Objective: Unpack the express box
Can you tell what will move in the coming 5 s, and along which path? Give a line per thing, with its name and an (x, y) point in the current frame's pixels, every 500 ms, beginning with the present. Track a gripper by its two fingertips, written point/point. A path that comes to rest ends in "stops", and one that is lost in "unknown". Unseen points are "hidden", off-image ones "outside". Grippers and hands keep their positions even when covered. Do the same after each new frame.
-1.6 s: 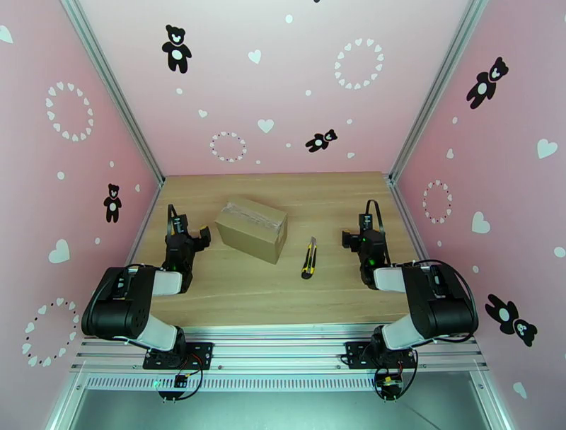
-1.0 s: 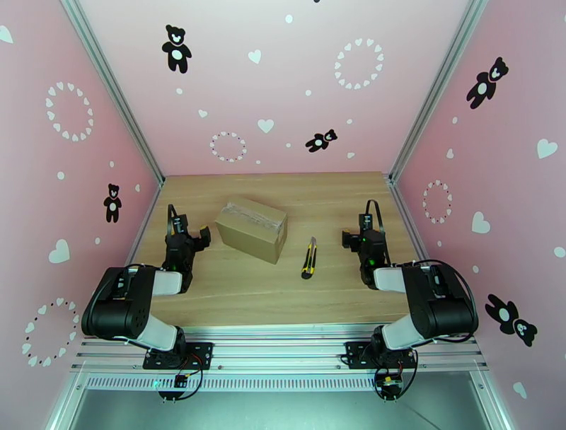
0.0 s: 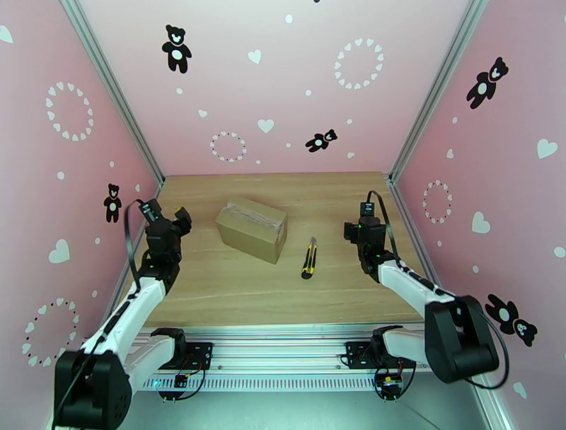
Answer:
yellow and black utility knife: (310, 259) (310, 259) (310, 259) (310, 259) (310, 259) (310, 259) (310, 259) (313, 249) (306, 233) (294, 216) (285, 213)
left gripper: (154, 221)/(180, 210) (163, 222)/(191, 219) (172, 223)/(203, 228) (173, 223)/(204, 228) (174, 222)/(206, 227) (175, 222)/(207, 226) (174, 220)/(206, 225) (173, 208)/(210, 217) (205, 203)/(232, 213) (257, 207)/(263, 212) (277, 203)/(279, 207)
right gripper: (347, 230)/(377, 229) (325, 247)/(354, 245) (304, 264)/(331, 260) (303, 264)/(327, 262) (301, 264)/(324, 263) (301, 265)/(320, 265) (305, 265)/(316, 265) (308, 254)/(317, 253) (303, 239)/(311, 237) (291, 224)/(298, 221) (284, 221)/(290, 218)

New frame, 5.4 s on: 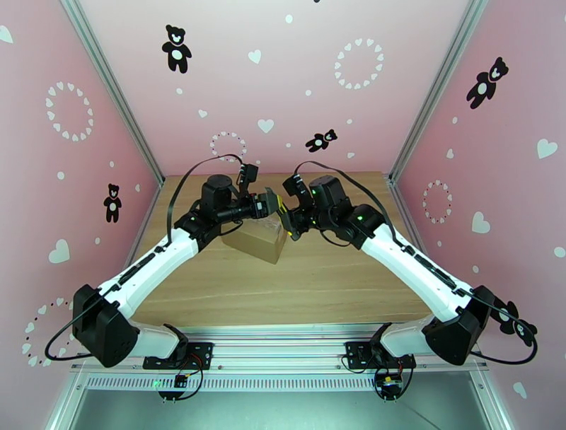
right gripper: (283, 221)/(289, 218) (282, 221)/(288, 218) (282, 221)/(288, 219) (281, 220)/(288, 224) (278, 225)/(287, 230) (281, 229)/(289, 233) (280, 227)/(288, 232) (281, 223)/(289, 227) (283, 222)/(291, 220) stops

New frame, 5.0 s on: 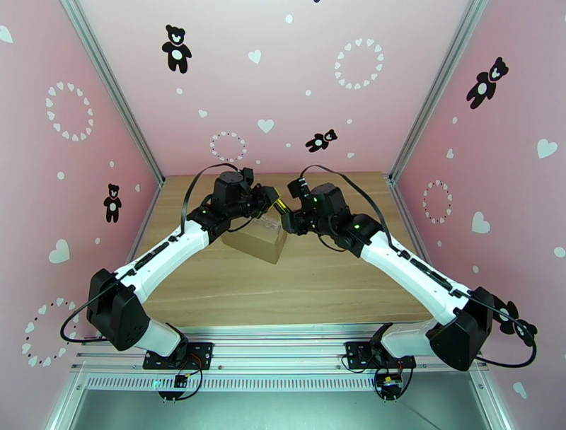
yellow and black utility knife: (281, 207) (290, 206) (304, 210) (309, 225) (306, 233) (304, 234) (303, 237) (301, 238) stops
left gripper: (274, 192)/(278, 196) (269, 208)/(280, 194) (256, 216)/(271, 204) (234, 212)/(258, 218) (234, 212)/(258, 219) (235, 212)/(258, 219) (235, 212)/(259, 219) (235, 212)/(258, 219) (231, 211)/(255, 219) (228, 210)/(252, 218) (210, 202)/(230, 211)
right gripper: (284, 221)/(291, 218) (290, 220)/(298, 217) (302, 223)/(310, 219) (307, 236)/(315, 233) (304, 244)/(312, 241) (302, 246)/(310, 243) (300, 249)/(308, 245) (299, 249)/(307, 246) stops

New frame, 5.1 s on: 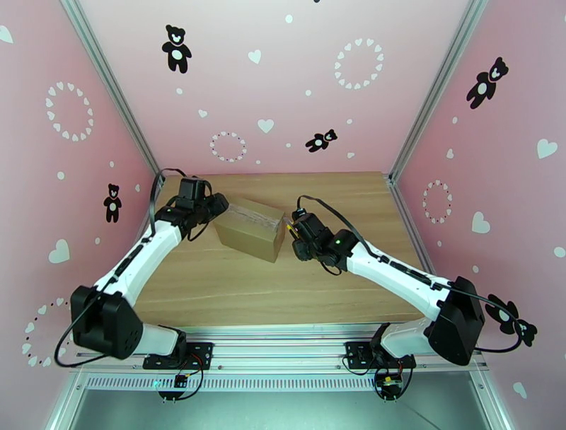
left gripper: (205, 200)/(225, 210) (213, 194)/(230, 203) (216, 193)/(233, 203) (217, 192)/(233, 202) (218, 191)/(234, 201) (220, 191)/(236, 201) (221, 191)/(237, 201) (222, 190)/(237, 200) (218, 187)/(233, 197) (210, 195)/(228, 205) (221, 231)/(240, 243)

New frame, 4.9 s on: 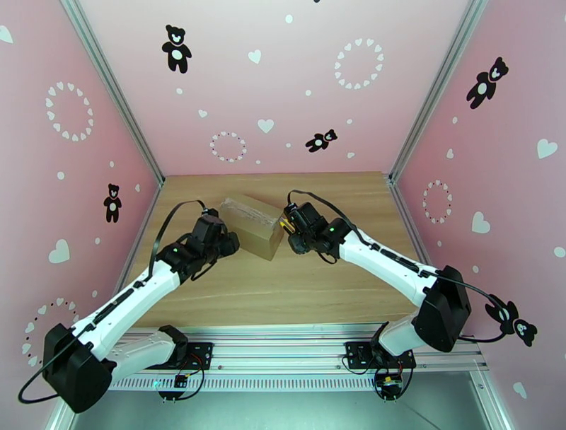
left gripper: (217, 230)/(236, 242) (236, 235)/(254, 247) (238, 232)/(256, 243) (239, 229)/(256, 241) (239, 228)/(256, 240) (241, 228)/(258, 239) stops

